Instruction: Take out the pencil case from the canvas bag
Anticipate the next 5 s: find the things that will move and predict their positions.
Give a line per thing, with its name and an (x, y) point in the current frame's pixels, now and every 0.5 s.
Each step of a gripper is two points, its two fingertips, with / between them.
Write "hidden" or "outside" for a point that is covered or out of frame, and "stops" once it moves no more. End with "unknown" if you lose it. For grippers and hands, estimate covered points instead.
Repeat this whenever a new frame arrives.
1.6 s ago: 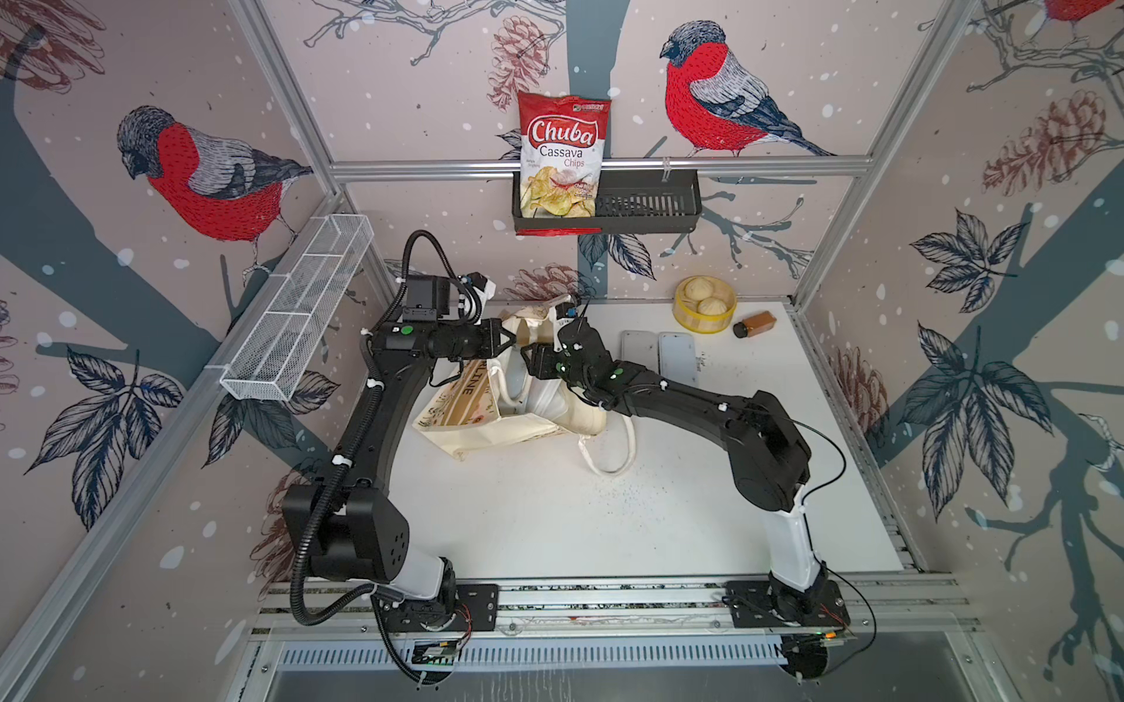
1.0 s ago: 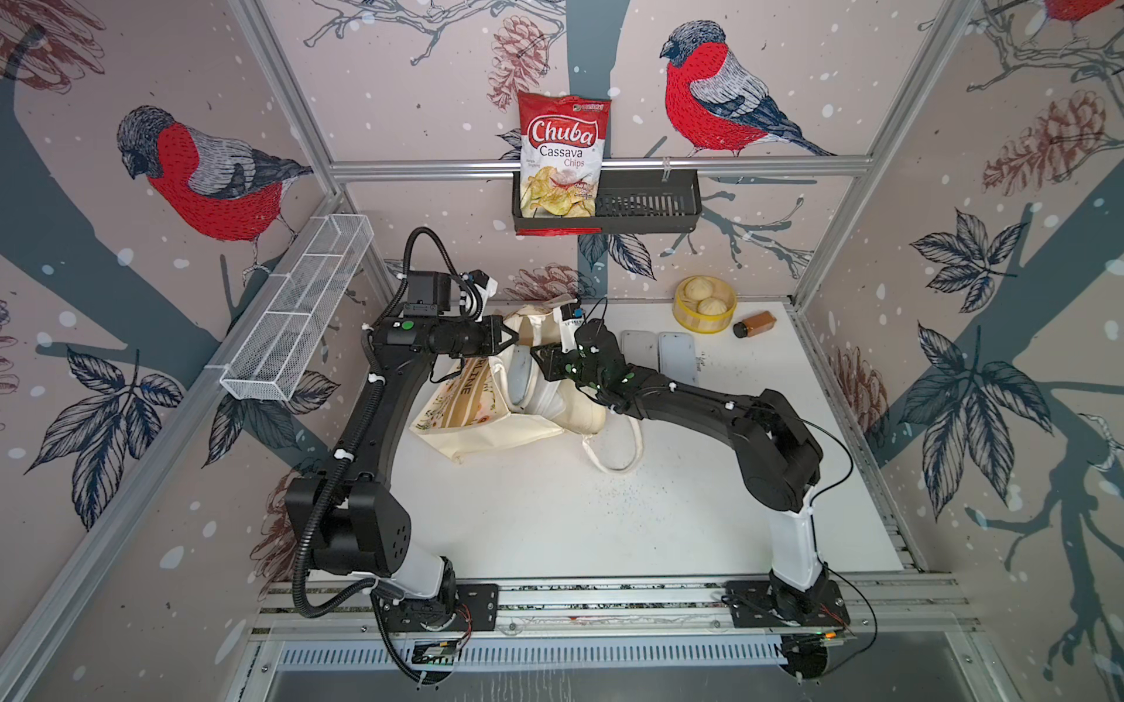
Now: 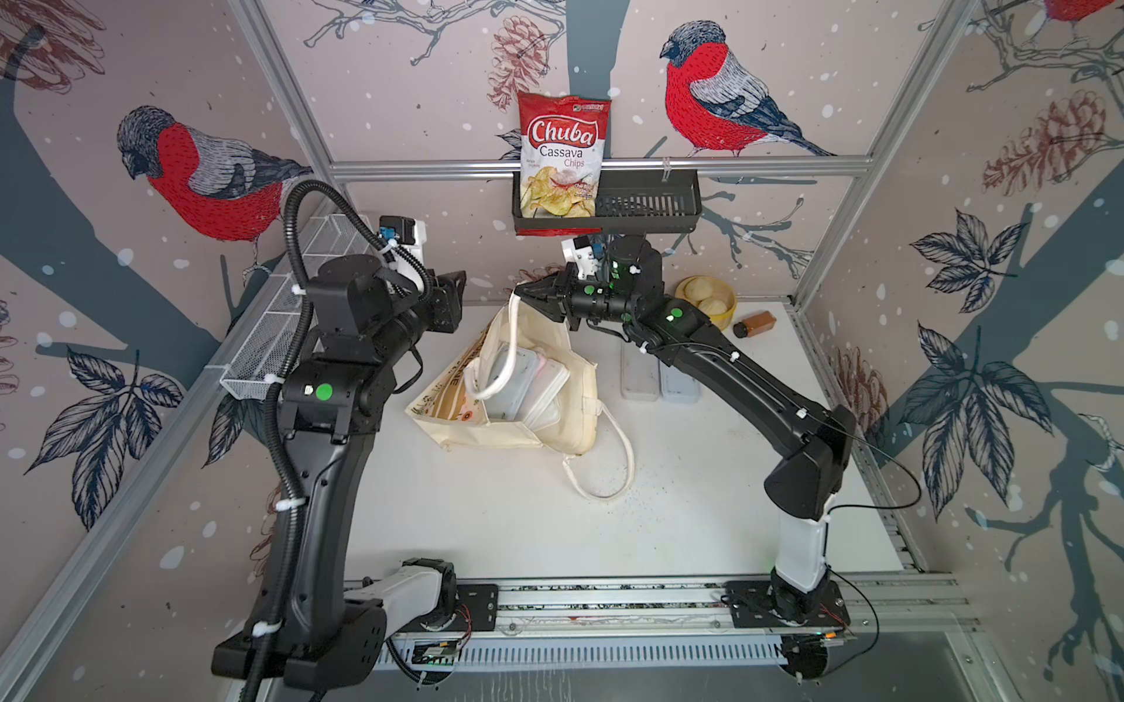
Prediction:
white pencil case: (544, 386) (539, 398) (534, 410) (531, 420) (532, 421) (534, 421) (538, 417) (540, 412) (543, 409) stops
pink pencil case: (534, 384) (530, 394) (526, 403) (523, 411) (523, 412) (526, 412) (529, 408) (534, 401) stops
robot's left gripper: (436, 272)/(466, 275) (508, 359)/(532, 375) (522, 354)/(553, 375) (472, 317)/(508, 331) (483, 334)/(512, 346) (498, 335)/(500, 336) (501, 326)/(503, 327) (511, 326)/(513, 326) stops
robot's right gripper: (515, 291)/(515, 292) (501, 285)/(502, 287) (513, 280)/(514, 283) (525, 280)/(525, 282) (524, 281)/(525, 283) (539, 265)/(541, 273) (570, 269)/(583, 282) (551, 382)/(570, 385) (516, 418)/(533, 426) (529, 415)/(545, 428) (538, 412)/(553, 426)

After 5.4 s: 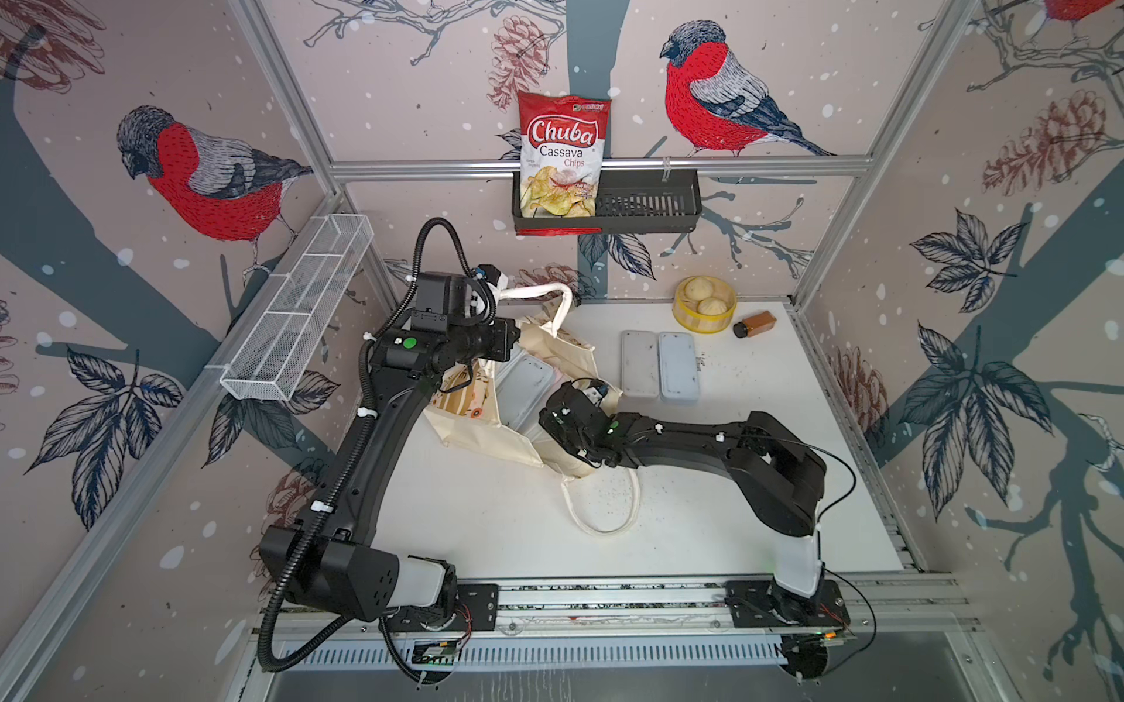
white pencil case: (550, 405) (550, 404) (550, 395) (571, 378) (670, 346) (738, 348) (753, 355) (740, 366) (724, 366) (710, 364) (717, 370)
robot's right gripper: (542, 411)/(554, 423) (546, 409)/(551, 414) (550, 400)/(558, 406) (569, 376)/(578, 380) (682, 341)/(693, 344) (757, 340)/(768, 344) (759, 346)/(770, 351) (741, 356)/(751, 359) (723, 360)/(732, 362) (713, 356)/(724, 359) (721, 347)/(742, 354)

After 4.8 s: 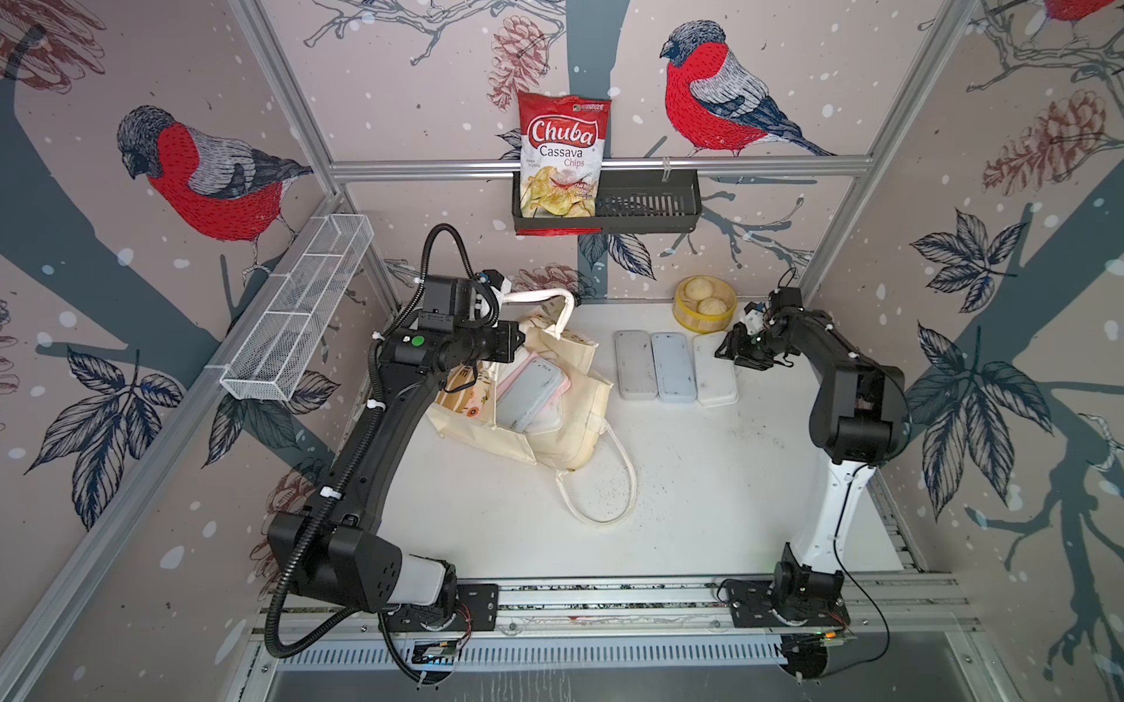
cream canvas bag: (520, 397) (520, 398) (521, 400) (520, 403) (521, 410) stops
pale blue pencil case: (530, 393) (529, 395) (530, 396) (532, 402) (531, 409) (529, 415) (529, 418) (529, 401) (529, 404) (533, 410) (535, 412)
robot's right gripper: (715, 355)/(734, 362) (702, 337)/(725, 342) (651, 337)/(676, 339) (602, 377)/(628, 369) (561, 394)/(588, 380) (547, 401)/(574, 390) (539, 411)/(565, 412) (524, 417)/(548, 427) (503, 420)/(529, 428) (511, 419)/(540, 423) (514, 423)/(538, 433)

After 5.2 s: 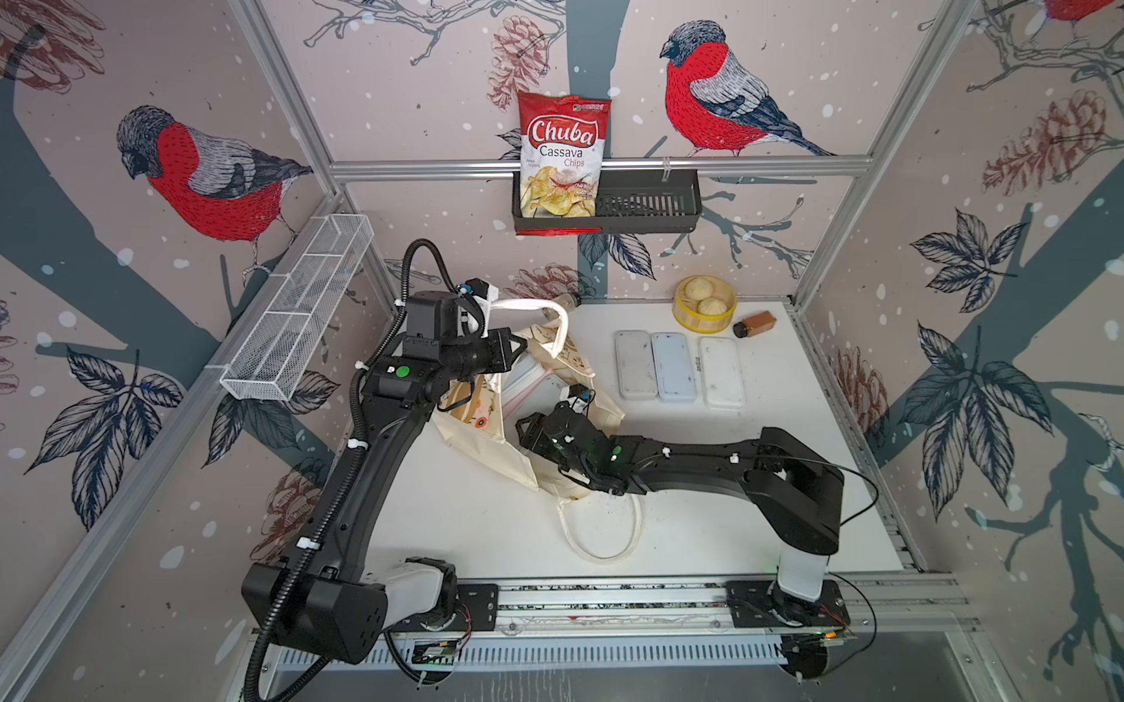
cream canvas bag: (523, 418) (524, 418) (525, 418) (525, 418) (524, 418) (523, 417) (518, 412) (513, 407) (507, 410) (495, 418) (492, 426)
pale blue pencil case: (536, 412) (536, 412) (537, 412) (537, 412) (538, 408) (543, 408) (566, 409) (634, 393) (684, 400) (636, 437) (594, 435)
pink pencil case: hidden hidden hidden hidden hidden hidden (544, 412) (538, 409) (531, 412) (518, 423) (515, 432)
robot's left gripper: (525, 342)/(526, 342) (526, 343)/(527, 343) (526, 344)/(527, 344) (525, 344)/(527, 344) (521, 334)/(523, 334) (520, 332)/(521, 332) (505, 331)/(507, 330) (491, 330)/(492, 330) (483, 332)/(484, 332) (471, 339)/(473, 338) (468, 347)/(470, 347)
robot's right gripper: (518, 424)/(542, 436) (527, 428)/(550, 441) (520, 425)/(537, 437) (526, 427)/(535, 435) (528, 423)/(537, 427) (537, 430)/(548, 430) (558, 434)/(569, 431) (632, 405)/(643, 405) (698, 416)/(709, 420) (637, 444)/(648, 445) (588, 442)/(598, 443)

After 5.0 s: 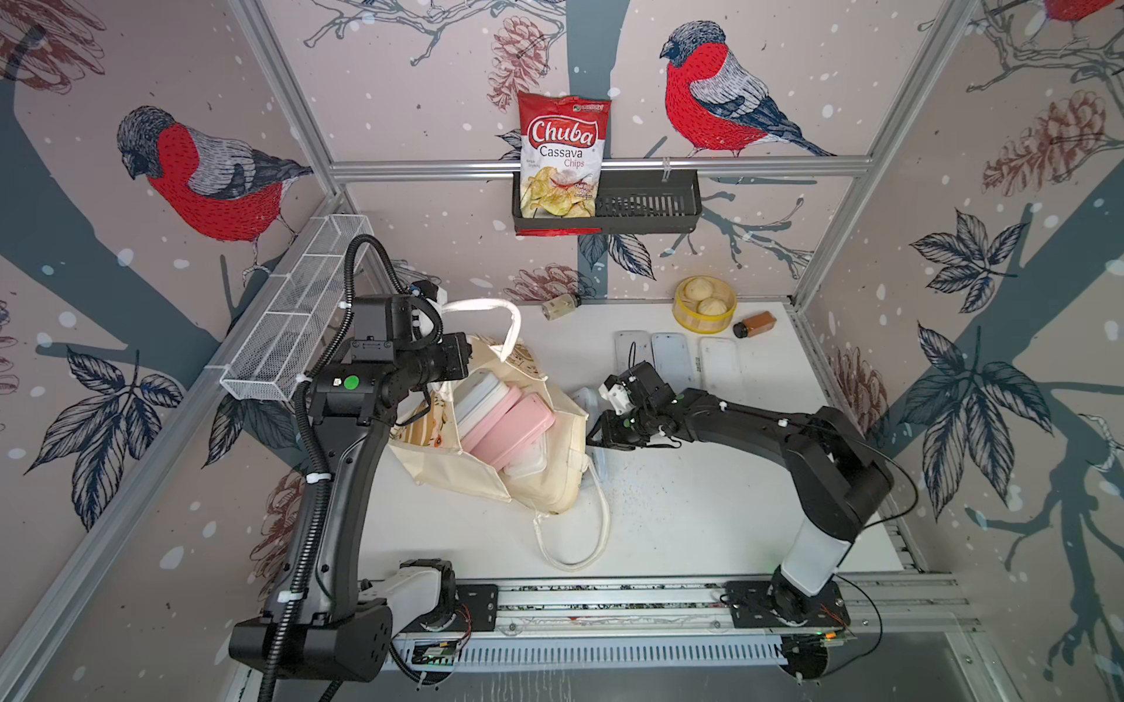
robot's right gripper: (588, 442)/(598, 443) (582, 438)/(591, 441) (584, 445)/(592, 449) (585, 431)/(592, 435) (594, 433)/(611, 440) (597, 416)/(616, 421) (590, 399)/(612, 395) (516, 432)/(540, 418) (501, 428)/(525, 428) (502, 436)/(525, 443) (469, 440)/(498, 437)

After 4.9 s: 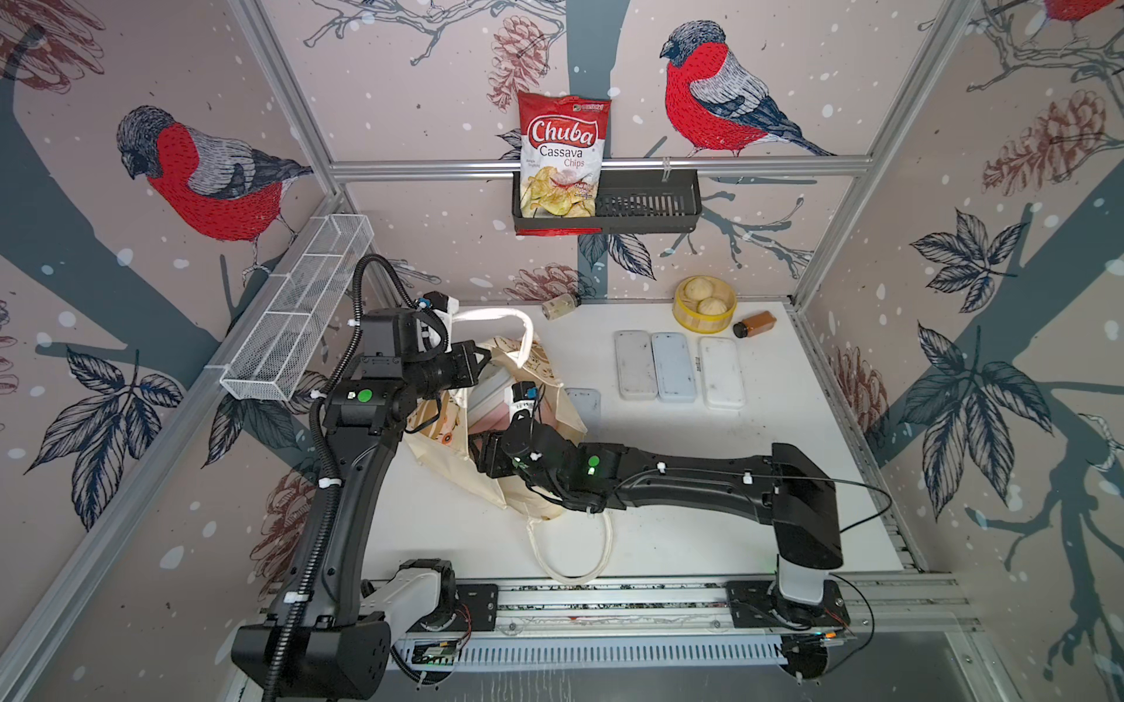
cream canvas bag: (497, 435) (497, 435) (499, 435) (502, 432) (507, 428) (508, 428) (509, 428) (509, 428) (512, 428) (515, 425) (520, 423)
pink pencil case: (515, 432) (515, 433) (513, 432) (517, 430) (523, 427) (523, 426) (525, 426) (525, 426) (525, 424) (525, 418) (529, 402)
robot's right gripper: (469, 439)/(497, 437) (481, 451)/(509, 449) (503, 449)/(530, 451) (513, 436)/(537, 446) (518, 428)/(537, 443) (520, 426)/(536, 440) (521, 424)/(534, 436) (520, 423)/(533, 435) (524, 424)/(533, 432) (528, 418)/(537, 424) (525, 407)/(537, 409)

